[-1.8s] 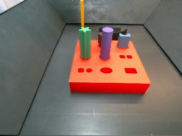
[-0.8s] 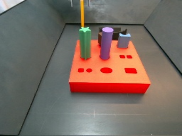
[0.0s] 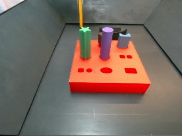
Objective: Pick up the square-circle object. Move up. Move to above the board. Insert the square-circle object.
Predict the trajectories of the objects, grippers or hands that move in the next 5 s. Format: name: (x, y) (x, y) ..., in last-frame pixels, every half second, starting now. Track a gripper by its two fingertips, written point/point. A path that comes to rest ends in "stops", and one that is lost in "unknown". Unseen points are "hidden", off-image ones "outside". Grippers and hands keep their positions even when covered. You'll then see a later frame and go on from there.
yellow square-circle peg: (81, 15) (80, 14) (81, 6) (82, 4) (82, 2) (81, 2) (82, 3) (84, 4) (88, 6) (89, 6) (90, 6)
gripper: (84, 4)/(78, 5) (84, 4)/(77, 4) outside outside outside outside outside outside outside outside outside

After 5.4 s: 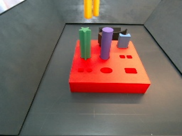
yellow square-circle peg: (91, 6) (92, 7) (88, 14) (79, 27) (82, 37) (84, 42) (83, 45) (85, 46) (86, 49) (85, 54) (85, 57)
gripper: outside outside outside (77, 18)/(81, 13) (83, 30)/(85, 24) (85, 35)/(86, 29) (83, 37)/(85, 31) (85, 37)/(87, 31) (88, 44)/(90, 38) (85, 49)/(86, 42) (88, 53)/(89, 45)

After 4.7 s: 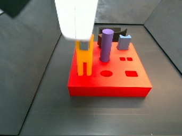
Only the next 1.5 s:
yellow square-circle peg: (84, 56) (86, 57) (87, 57) (88, 58)
red board with holes: (107, 68) (109, 67) (110, 66) (111, 65)
purple cylinder peg: (107, 45) (108, 44) (109, 43) (110, 42)
blue arch peg: (124, 42) (126, 42) (127, 41) (129, 41)
gripper: (85, 51)/(87, 43) (89, 54)/(90, 45) stops

